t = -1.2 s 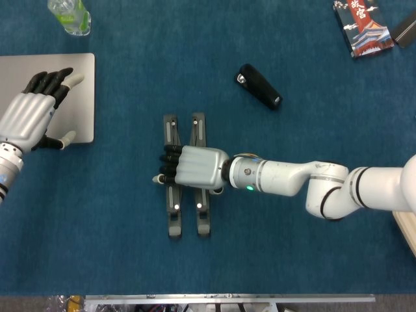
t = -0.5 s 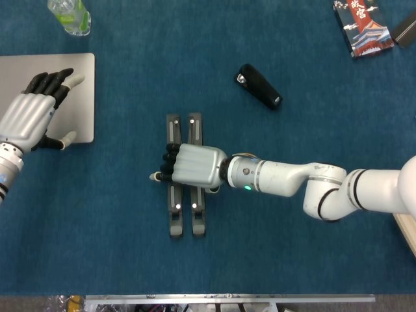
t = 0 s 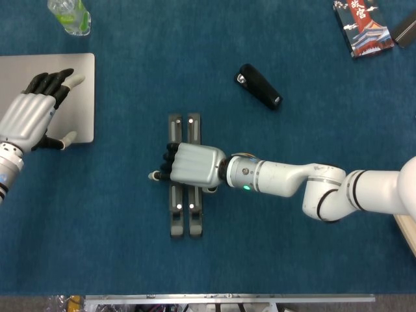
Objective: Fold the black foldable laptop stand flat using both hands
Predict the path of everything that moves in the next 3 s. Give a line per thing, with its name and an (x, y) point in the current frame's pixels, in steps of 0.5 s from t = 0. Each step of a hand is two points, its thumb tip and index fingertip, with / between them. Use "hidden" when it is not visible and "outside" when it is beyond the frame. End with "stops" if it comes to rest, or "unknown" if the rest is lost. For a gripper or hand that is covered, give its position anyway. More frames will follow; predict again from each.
left robot hand: (75, 133)/(83, 77) (76, 132)/(85, 76) (78, 131)/(87, 73) (71, 124)/(78, 65) (44, 128)/(44, 66) (31, 144)/(24, 82) (21, 156)/(9, 94)
right robot hand: (203, 189)/(150, 176) (204, 189)/(150, 175) (204, 185)/(150, 168) (253, 143)/(210, 99) (344, 131)/(327, 70) (380, 142)/(375, 79) (409, 151)/(414, 86)

